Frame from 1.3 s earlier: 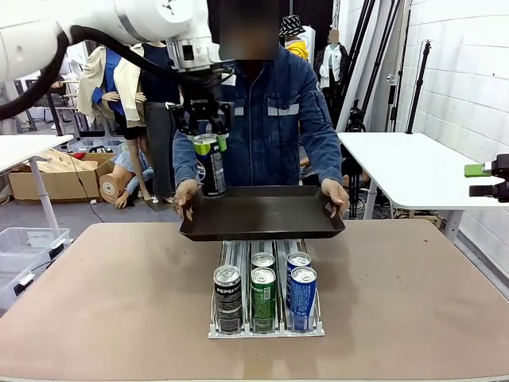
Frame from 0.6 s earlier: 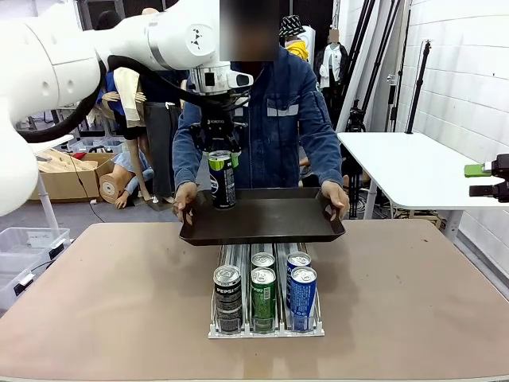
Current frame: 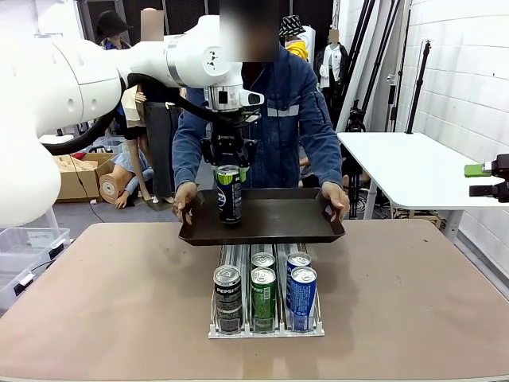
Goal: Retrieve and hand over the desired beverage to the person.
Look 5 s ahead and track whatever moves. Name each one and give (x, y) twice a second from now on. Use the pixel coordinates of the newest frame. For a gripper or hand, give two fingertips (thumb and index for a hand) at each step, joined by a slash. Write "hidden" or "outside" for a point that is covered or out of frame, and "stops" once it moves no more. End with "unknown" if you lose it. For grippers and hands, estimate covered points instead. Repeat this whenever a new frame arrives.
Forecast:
black Pepsi can with lime band: (229, 194) (229, 197) (230, 200) (230, 203) (232, 200) (233, 197) (233, 196) (234, 189) (236, 173) (239, 154) (240, 148)
dark brown tray: (262, 216) (262, 217) (262, 218) (262, 219) (263, 216) (264, 215) (264, 213) (265, 206) (266, 191) (267, 172) (265, 165)
hand on the left: (179, 210)/(183, 222) (180, 211)/(183, 223) (181, 212)/(184, 224) (181, 213)/(185, 224) (182, 210)/(185, 220) (184, 207)/(186, 218) (184, 206)/(186, 217) (185, 199)/(188, 209) (190, 182)/(192, 193) (195, 164)/(198, 176) (201, 158)/(202, 169)
hand on the right: (341, 207)/(341, 220) (340, 208)/(341, 221) (340, 209)/(340, 222) (339, 210)/(340, 223) (342, 208)/(343, 221) (343, 207)/(344, 220) (343, 206)/(344, 219) (341, 199)/(343, 211) (338, 183)/(341, 195) (335, 164)/(336, 176) (325, 158)/(326, 168)
robot's left gripper: (241, 180)/(220, 179) (243, 187)/(222, 184) (242, 187)/(222, 185) (245, 176)/(217, 174) (244, 162)/(212, 159) (244, 163)/(212, 160) (244, 163)/(212, 160) (244, 163)/(212, 160) (240, 149)/(207, 151) (203, 142)/(174, 157) (147, 168)/(136, 194)

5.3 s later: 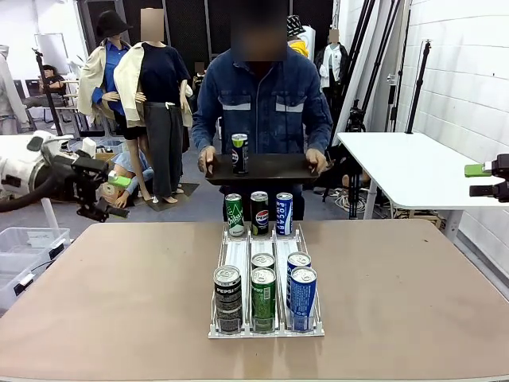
black Pepsi can with lime band: (239, 154) (239, 166) (239, 177) stops
dark brown tray: (262, 169) (261, 179) (259, 189) stops
blue Pocari Sweat can: (284, 214) (284, 214) (284, 214) (284, 212) (284, 209) (285, 198) (288, 155) (289, 148) (289, 150) (290, 152) (289, 163)
hand on the left: (208, 162)/(205, 173) (209, 173)/(207, 183) (209, 185)/(208, 193) stops
hand on the right: (314, 162)/(319, 171) (307, 170)/(317, 182) (300, 179)/(314, 194) (293, 184)/(308, 201) (286, 186)/(300, 205) (283, 179)/(294, 198) (294, 134)/(296, 152) (297, 127)/(297, 144) (298, 129)/(297, 146) (299, 131)/(298, 149) (293, 142)/(297, 161)
robot's left gripper: (129, 186)/(128, 214) (118, 193)/(122, 221) (106, 177)/(111, 205) (113, 176)/(115, 202) stops

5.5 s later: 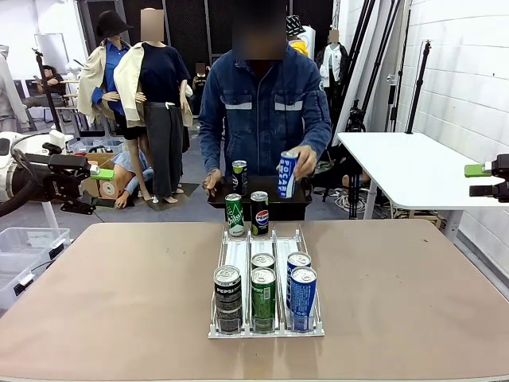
blue Pocari Sweat can: (287, 174) (282, 211) stops
hand on the right: (287, 154)/(295, 173) (279, 193)/(289, 209) (281, 195)/(295, 210) (309, 177)/(319, 199) (307, 181)/(304, 189) (308, 181)/(305, 189) (312, 179)/(309, 188) stops
robot's right gripper: (469, 192)/(465, 172) (469, 192)/(465, 172) (469, 192)/(465, 172) (469, 192)/(465, 172) (469, 192)/(465, 172) (439, 191)/(431, 173) (400, 193)/(383, 182) (367, 206)/(345, 204) (355, 222)/(329, 228) (348, 234)/(322, 245) (340, 247)/(313, 261)

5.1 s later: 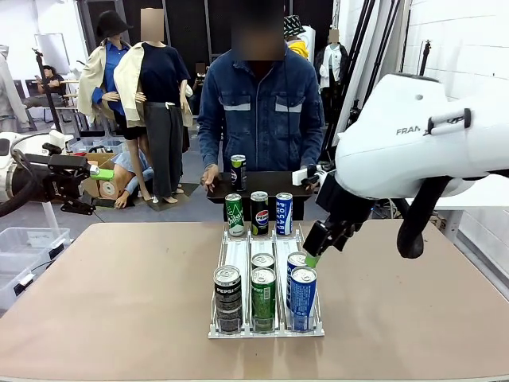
blue Pocari Sweat can: (302, 299) (302, 299) (302, 299) (302, 299) (302, 299) (302, 299) (303, 299) (304, 298) (304, 298) (304, 298) (307, 286)
robot's right gripper: (338, 248)/(311, 263) (324, 256)/(296, 271) (318, 262)/(290, 278) (319, 266)/(290, 283) (321, 270)/(292, 287) (321, 274)/(293, 291) (317, 274)/(290, 290) (313, 281)/(296, 291) (313, 280)/(296, 290) (313, 280)/(296, 291) (316, 271)/(299, 282)

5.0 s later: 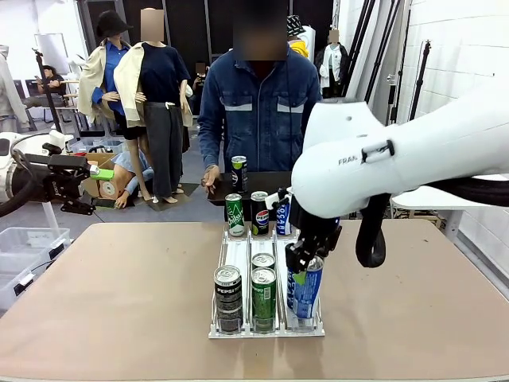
black Pepsi can with lime band: (239, 175) (240, 175) (241, 176) (240, 176) (239, 175) (239, 175) (240, 173) (241, 168) (238, 165) (236, 162) (234, 172)
dark brown tray: (260, 188) (262, 189) (262, 189) (262, 188) (262, 188) (262, 188) (262, 185) (264, 182) (264, 180) (264, 178) (265, 189)
blue Pocari Sweat can: (307, 286) (336, 259) (380, 237) (418, 227) (425, 221) stops
blue Pocari Sweat can: (298, 284) (300, 299) stops
hand on the left: (208, 185)/(209, 193) (210, 185)/(210, 193) (211, 185)/(211, 193) (210, 185)/(210, 193) (209, 185)/(209, 193) (209, 184)/(209, 192) (209, 182)/(210, 190) (209, 177)/(209, 186) (206, 175)/(204, 184) (203, 173)/(199, 183) (198, 185)/(191, 193)
hand on the right: outside (317, 181)/(315, 190) (319, 181)/(316, 191) (318, 180)/(316, 191) (317, 180)/(315, 190) (317, 179)/(315, 189) (317, 177)/(315, 187) (319, 173)/(318, 183) (323, 170)/(323, 182) (326, 167)/(329, 180) (332, 177)/(334, 191)
robot's right gripper: (316, 271)/(299, 282) (345, 238)/(329, 250) (386, 217)/(373, 230) (432, 207)/(417, 218) (437, 201)/(421, 211) stops

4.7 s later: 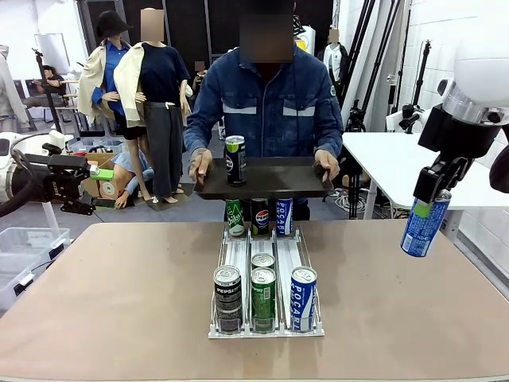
black Pepsi can with lime band: (235, 161) (233, 179) (231, 198) stops
dark brown tray: (264, 177) (265, 197) (266, 216) stops
blue Pocari Sweat can: (425, 223) (424, 222) (423, 220) (385, 187) (345, 173) (313, 175) (304, 184) (295, 192) (288, 199) stops
hand on the left: (201, 173)/(196, 182) (195, 193)/(187, 200) (189, 213)/(178, 218) stops
hand on the right: (328, 166)/(331, 179) (335, 184)/(336, 199) (343, 201)/(340, 219) (340, 201)/(338, 218) (340, 202)/(337, 220) (340, 205)/(337, 223) stops
robot's right gripper: (437, 203)/(421, 213) (437, 203)/(421, 213) (434, 199)/(419, 210) (399, 170)/(384, 180) (353, 155)/(340, 164) (321, 159)/(307, 167) (305, 166)/(291, 173) (297, 176)/(284, 183) (295, 184)/(282, 190) (294, 182)/(281, 188) (296, 179)/(280, 186)

